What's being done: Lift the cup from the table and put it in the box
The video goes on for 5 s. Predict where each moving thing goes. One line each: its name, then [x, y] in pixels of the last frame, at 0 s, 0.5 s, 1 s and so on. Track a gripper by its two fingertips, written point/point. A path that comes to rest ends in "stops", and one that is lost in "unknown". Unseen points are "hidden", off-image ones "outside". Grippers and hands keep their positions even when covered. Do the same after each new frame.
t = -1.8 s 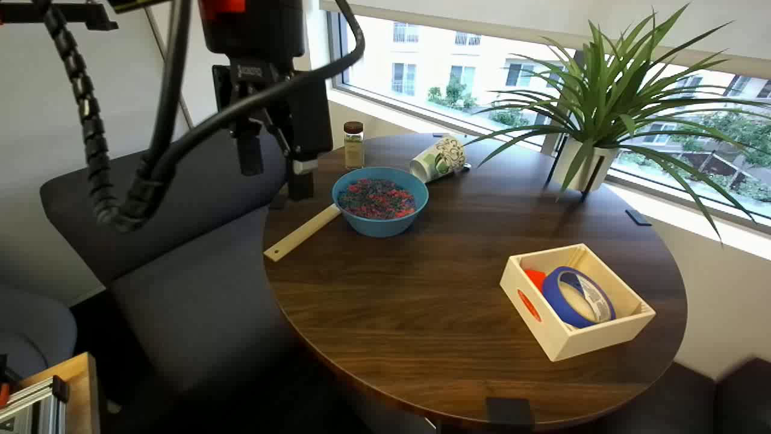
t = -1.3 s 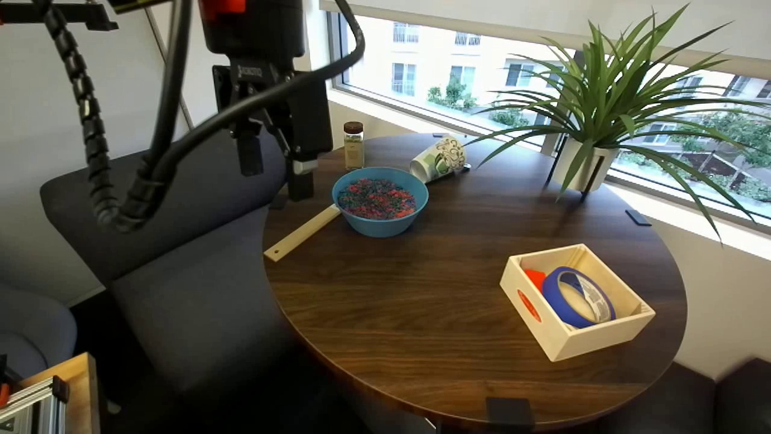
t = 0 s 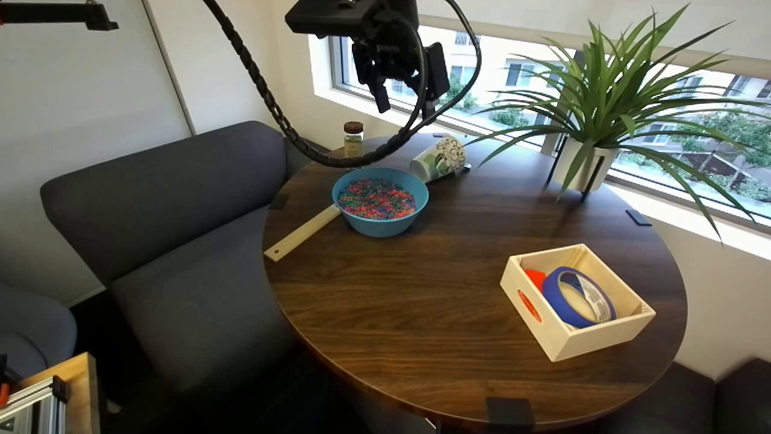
gripper: [430, 123]/[387, 113] [434, 109]/[395, 100] [446, 119]/[414, 106] [453, 116]/[421, 105] [463, 121]/[440, 106] [468, 135]/[450, 122] [464, 142]/[447, 129] [464, 144]/[450, 131] [470, 144]/[457, 130] [466, 152]/[452, 139] [453, 167]/[445, 160]

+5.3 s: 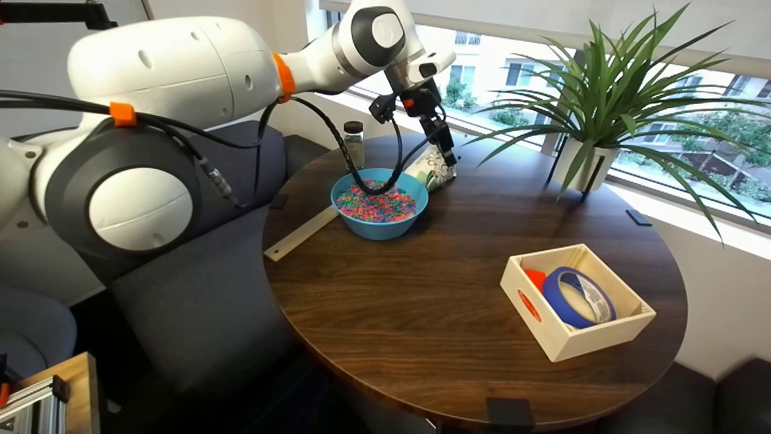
patterned white paper cup: [429, 169] [426, 162] [434, 143] [451, 80] [445, 51] [433, 50] [441, 43] [449, 46] [456, 59] [464, 63] [469, 53]
gripper: [453, 164]/[448, 160] [454, 154]/[453, 153] [462, 130]/[461, 129] [479, 59]/[477, 57] [470, 31]/[468, 29] [458, 33]/[456, 31] [458, 32]/[456, 30] [486, 23]/[484, 21] [485, 50]/[484, 48] [488, 58]/[487, 56] [498, 27]/[497, 25]

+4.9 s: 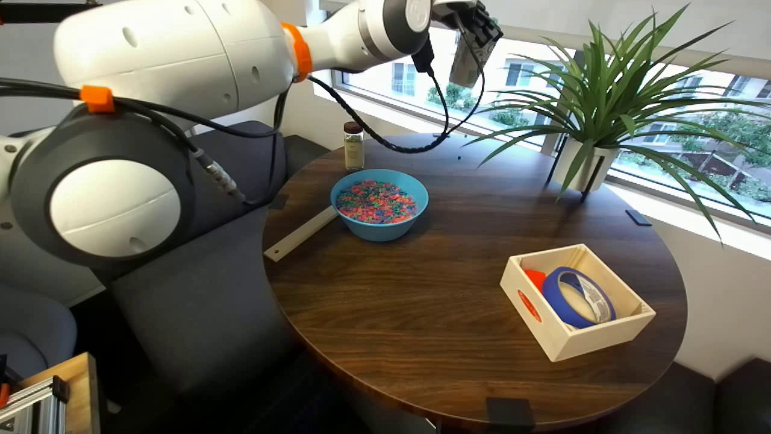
patterned white paper cup: [471, 58] [453, 25] [430, 49] [432, 46] [455, 33] [455, 25] [458, 23] [453, 33] [448, 41] stops
gripper: [498, 36]/[497, 33] [481, 0]/outside [461, 34]/[461, 31] [460, 30]/[461, 28] [486, 6]/[485, 4] outside outside outside [481, 21]/[479, 20] [486, 25]/[485, 23] [488, 24]/[487, 22]

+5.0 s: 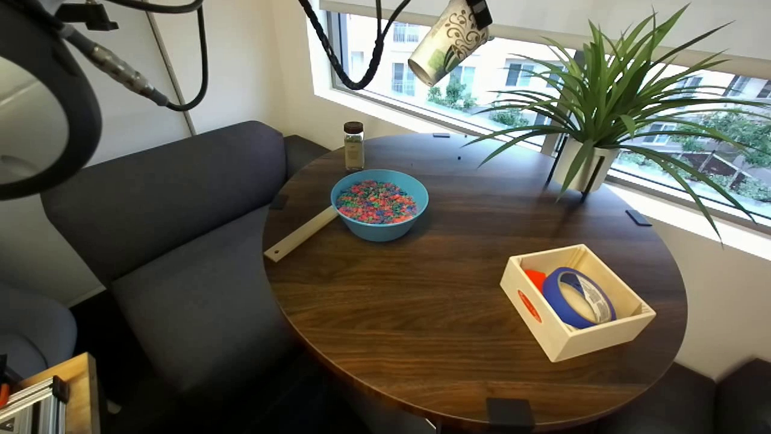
patterned white paper cup: [449, 42] [493, 38] [478, 61] [498, 73] [506, 77] [507, 97] [508, 117] [526, 145] [601, 200] [599, 218] [597, 235]
gripper: [488, 24]/[487, 22] [537, 16]/[534, 15] [520, 48]/[517, 46] [542, 58]/[539, 57] [563, 64]/[560, 62] [568, 53]/[566, 51] [548, 126]/[545, 124] [568, 137]/[565, 134] [675, 204]/[671, 201] [682, 234]/[678, 230] [655, 232]/[650, 229]

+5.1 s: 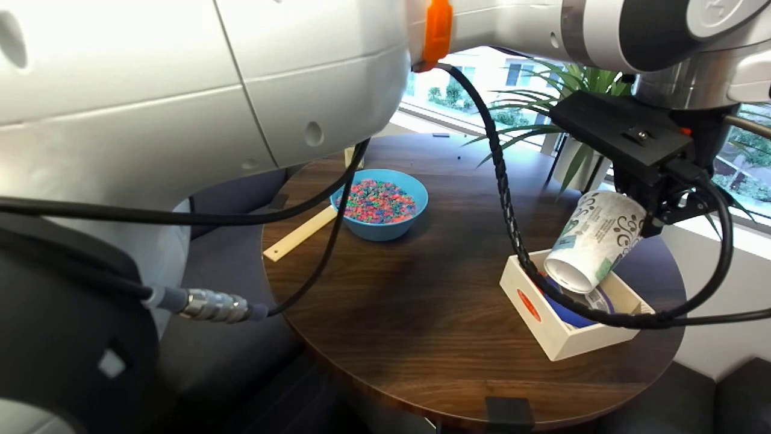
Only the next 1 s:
patterned white paper cup: [596, 240] [594, 251] [591, 263]
gripper: [651, 235]/[646, 232] [639, 249]/[629, 242] [660, 250]/[613, 219]

